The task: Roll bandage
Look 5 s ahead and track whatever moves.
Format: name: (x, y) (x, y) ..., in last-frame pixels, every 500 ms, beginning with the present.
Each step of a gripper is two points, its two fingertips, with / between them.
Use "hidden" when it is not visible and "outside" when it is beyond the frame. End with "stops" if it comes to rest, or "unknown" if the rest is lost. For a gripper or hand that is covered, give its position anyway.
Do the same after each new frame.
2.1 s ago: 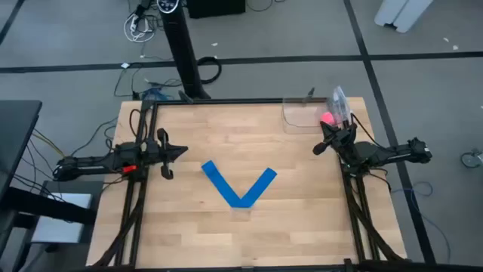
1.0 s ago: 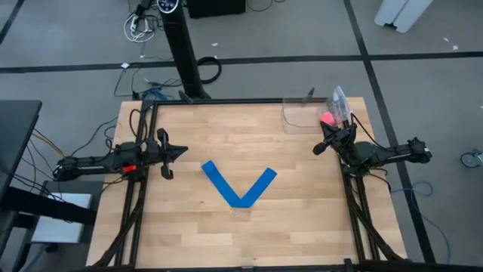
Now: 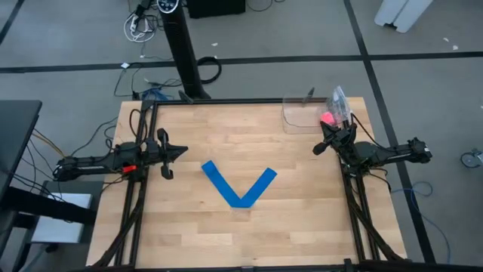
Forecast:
robot's right gripper: (321, 122)/(321, 122) (319, 123)/(320, 123) (307, 137)/(307, 136) (295, 158)/(295, 155) (287, 165)/(288, 162) (272, 171)/(274, 167) (273, 172)/(275, 168) (273, 173)/(275, 169) (274, 173)/(274, 173) (268, 178)/(268, 178) (267, 205)/(267, 205)

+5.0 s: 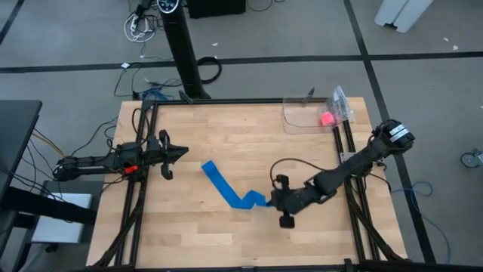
blue bandage: (233, 190) (236, 199) (237, 202) stops
robot's right gripper: (267, 205)/(267, 205) (276, 222)/(276, 221) (280, 232)/(278, 223) (270, 233)/(270, 233) (282, 246)/(282, 245) (275, 233)/(277, 228) (276, 233)/(277, 229) (275, 234)/(277, 230) (274, 235)/(276, 231) (274, 235)/(276, 231) (271, 238)/(271, 236)

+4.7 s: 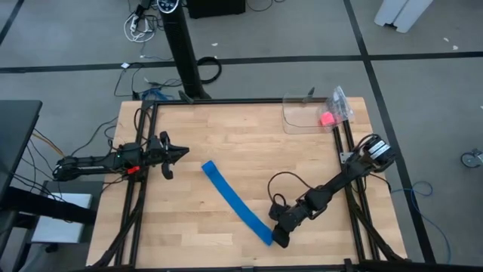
robot's left gripper: (189, 150)/(189, 151) (189, 150)/(190, 152) (190, 155)/(190, 156) (190, 169)/(190, 169) (210, 189)/(210, 189) (240, 219)/(240, 219) (254, 222)/(254, 222) (256, 220)/(256, 220) stops

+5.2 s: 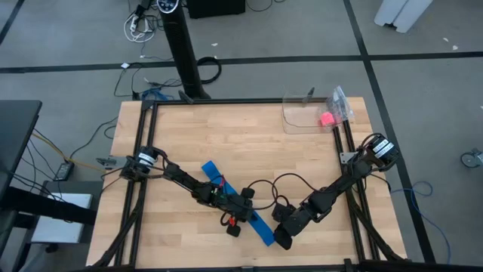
blue bandage: (239, 203) (239, 202) (240, 200) (240, 198) (240, 192) (239, 188) stops
robot's left gripper: (257, 218)/(257, 218) (257, 216)/(257, 217) (257, 214)/(257, 214) (258, 211)/(258, 211) (259, 198)/(259, 198) (260, 195)/(260, 195) (260, 195)/(260, 195) (260, 195)/(260, 195) (260, 195)/(260, 196) (241, 187)/(242, 189) (214, 190)/(214, 190)
robot's right gripper: (274, 235)/(275, 232) (274, 235)/(275, 232) (275, 232)/(275, 232) (273, 238)/(273, 237) (274, 224)/(275, 219) (276, 216)/(276, 211) (278, 210)/(279, 205) (277, 209)/(278, 204) (277, 211)/(278, 206) (271, 217)/(271, 213) (264, 218)/(264, 214)

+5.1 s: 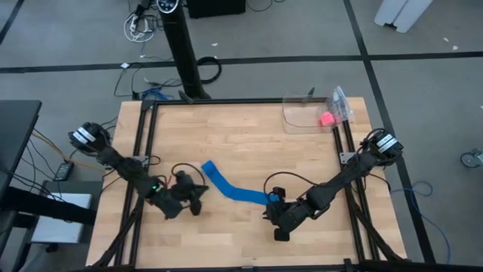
blue bandage: (238, 188) (238, 188) (238, 188) (239, 187) (239, 187) (239, 186) (240, 180) (241, 174) (237, 166) (222, 155) (223, 155)
robot's left gripper: (209, 187)/(209, 187) (203, 177)/(205, 179) (203, 171)/(207, 173) (204, 167)/(208, 169) (206, 163)/(210, 164) (211, 164)/(214, 166) (221, 162)/(223, 164) (224, 150)/(224, 151) (224, 150)/(224, 151) (216, 146)/(217, 147) (219, 147)/(219, 148)
robot's right gripper: (264, 218)/(264, 215) (263, 219)/(262, 216) (262, 219)/(262, 216) (261, 219)/(261, 216) (260, 219)/(260, 216) (259, 220)/(259, 216) (258, 220)/(258, 217) (267, 220)/(266, 215) (267, 217)/(266, 212) (261, 200)/(261, 197) (250, 196)/(250, 186)

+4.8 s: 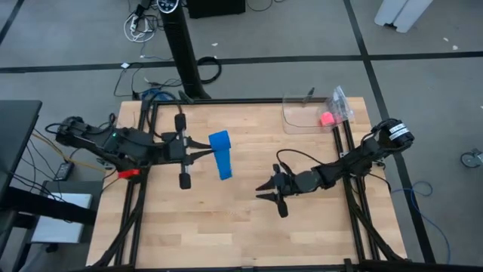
blue bandage: (221, 153) (225, 157) (227, 158) (224, 157) (220, 153) (221, 154) (222, 157) (221, 159) (231, 179) (241, 184) (238, 176)
robot's left gripper: (217, 147)/(217, 148) (220, 149)/(220, 150) (220, 147)/(220, 148) (215, 143)/(216, 145) (215, 148)/(215, 149) (215, 148)/(215, 149) (214, 146)/(215, 148) (213, 144)/(213, 145) (214, 144)/(214, 145) (219, 155)/(219, 156) (220, 165)/(220, 165)
robot's right gripper: (256, 196)/(256, 190) (245, 192)/(244, 181) (229, 199)/(227, 189) (233, 206)/(233, 205) (234, 200)/(234, 192) (232, 189)/(231, 178) (228, 198)/(226, 188) (227, 198)/(227, 197) (242, 231)/(242, 231) (252, 226)/(252, 226) (244, 200)/(244, 200)

